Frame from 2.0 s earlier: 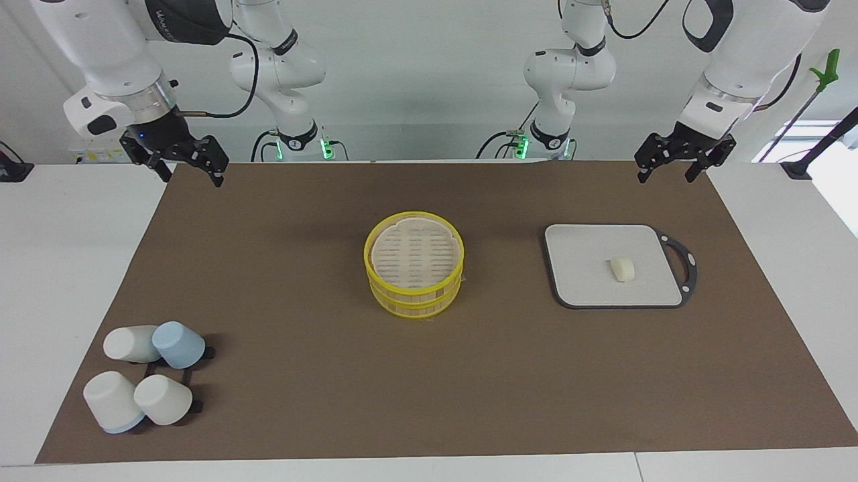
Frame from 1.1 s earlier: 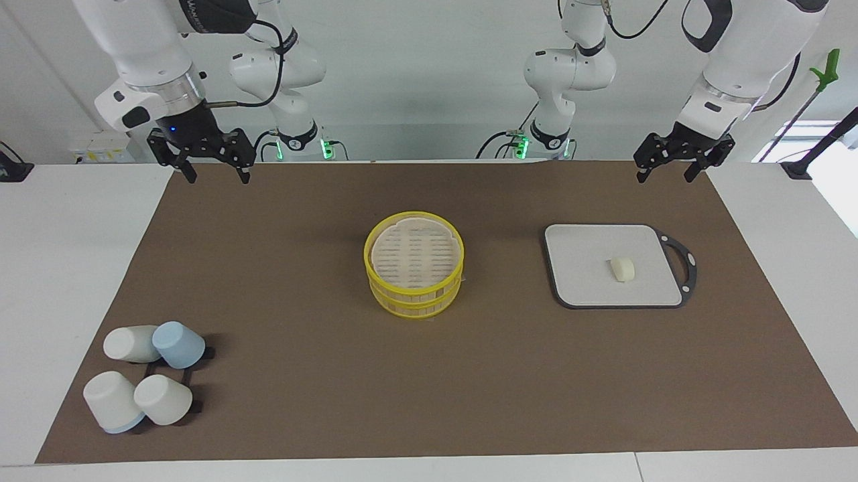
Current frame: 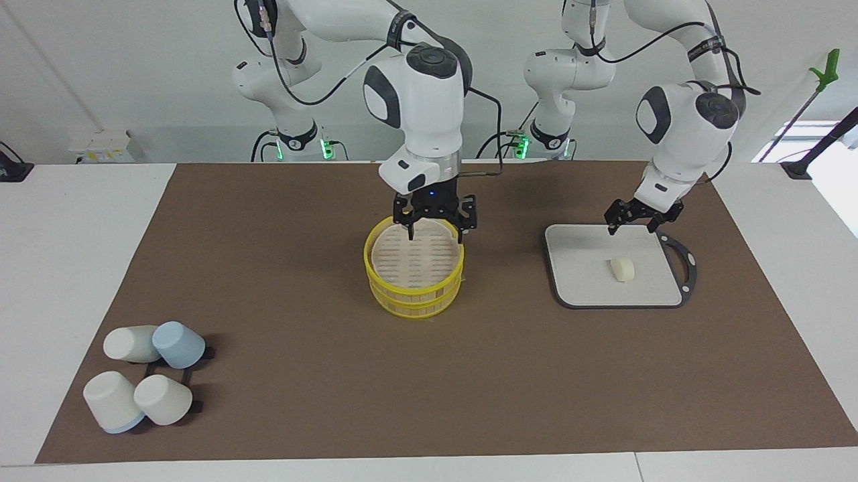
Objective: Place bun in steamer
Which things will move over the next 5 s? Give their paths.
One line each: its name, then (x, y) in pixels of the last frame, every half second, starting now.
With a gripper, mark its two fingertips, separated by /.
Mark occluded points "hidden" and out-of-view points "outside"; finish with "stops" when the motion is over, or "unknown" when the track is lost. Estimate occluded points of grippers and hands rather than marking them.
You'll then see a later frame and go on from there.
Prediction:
small white bun: (622, 269) (622, 269) (624, 269) (626, 271) (629, 272) (622, 262) (503, 254) (441, 257) (427, 268) stops
yellow-rimmed bamboo steamer lid: (414, 257) (414, 257) (414, 257) (414, 257) (414, 256) (388, 251) (251, 253) (233, 260) (244, 260) (288, 254) (345, 250)
robot's left gripper: (613, 233)/(649, 230) (609, 261)/(643, 258) (609, 268)/(641, 264) (615, 272)/(632, 269) (618, 272)/(631, 271) (615, 262)/(629, 259) (492, 258)/(506, 253) (425, 263)/(440, 260) (415, 272)/(435, 269) (433, 270)/(469, 262) (574, 244)/(610, 232)
robot's right gripper: (412, 238)/(457, 242) (437, 247)/(476, 250) (442, 246)/(479, 246) (448, 247)/(470, 246) (458, 246)/(463, 246) (442, 245)/(446, 245) (315, 242)/(320, 242) (296, 248)/(301, 248) (299, 249)/(303, 249) (313, 249)/(317, 248) (432, 244)/(437, 244)

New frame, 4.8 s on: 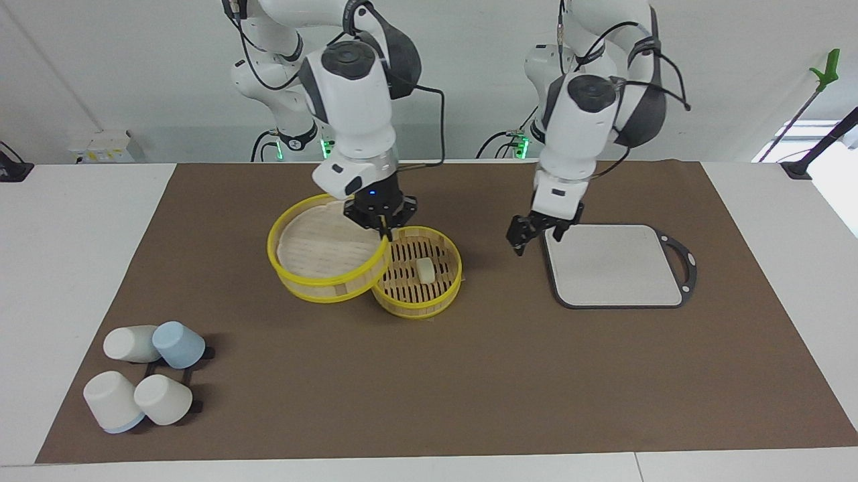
yellow-rimmed bamboo steamer lid: (328, 249) (369, 250) (410, 252) stops
robot's left gripper: (521, 254)/(556, 241) (614, 231)/(652, 222) (632, 201)/(672, 196) (630, 198)/(671, 192) (638, 197)/(679, 191) (639, 196)/(680, 191) (640, 195)/(681, 190) (642, 193)/(683, 187) (641, 192)/(683, 186) stops
robot's right gripper: (385, 240)/(389, 240) (459, 248)/(463, 248) (457, 254)/(461, 254) (458, 256)/(462, 256) (457, 258)/(461, 258) (459, 262)/(463, 262) (452, 264)/(469, 265) (411, 257)/(453, 259) (257, 204)/(305, 206) (222, 180)/(271, 181) (199, 186)/(250, 184)

